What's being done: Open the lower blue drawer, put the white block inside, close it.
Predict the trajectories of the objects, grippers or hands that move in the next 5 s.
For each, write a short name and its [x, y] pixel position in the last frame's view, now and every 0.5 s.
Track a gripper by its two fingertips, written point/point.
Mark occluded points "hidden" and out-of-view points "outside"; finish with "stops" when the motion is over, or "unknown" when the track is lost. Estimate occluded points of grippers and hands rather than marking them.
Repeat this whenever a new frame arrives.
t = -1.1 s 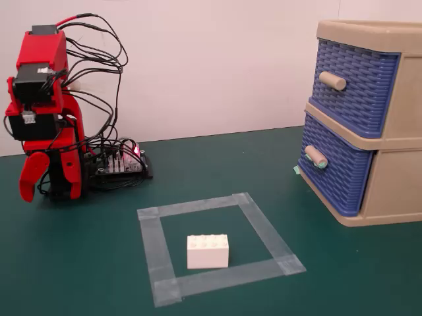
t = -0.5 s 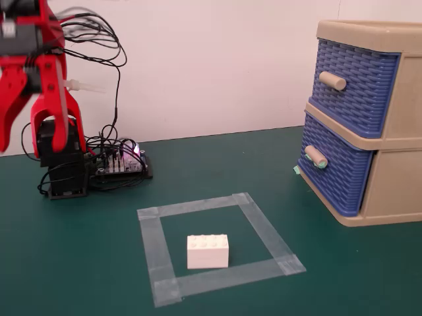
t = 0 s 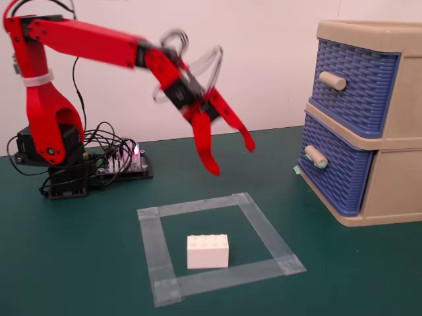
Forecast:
blue drawer with green-marked handle: [369, 160] [369, 160] [369, 160] [347, 162] [325, 163] [307, 165] stops
red robot gripper: [217, 174]/[252, 150] [266, 176]/[287, 146] [316, 177]/[322, 142] [287, 172]/[295, 137] [257, 166]/[269, 133] [212, 152]/[234, 122] [186, 189]/[196, 167] [206, 253]/[199, 233] [226, 242]/[228, 223] [251, 195]/[264, 177] [277, 148]/[301, 130]

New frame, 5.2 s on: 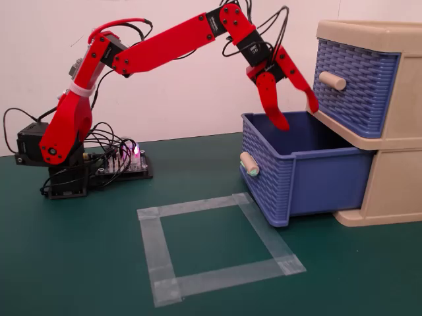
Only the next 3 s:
blue drawer with green-marked handle: [307, 165] [336, 162] [365, 160] [371, 160] stops
red robot gripper: [287, 129]/[315, 111] [295, 160]/[324, 140] [302, 192]/[332, 169] [219, 136]/[262, 114] [65, 156]/[116, 146] [9, 201]/[59, 197] [25, 203]/[73, 197]

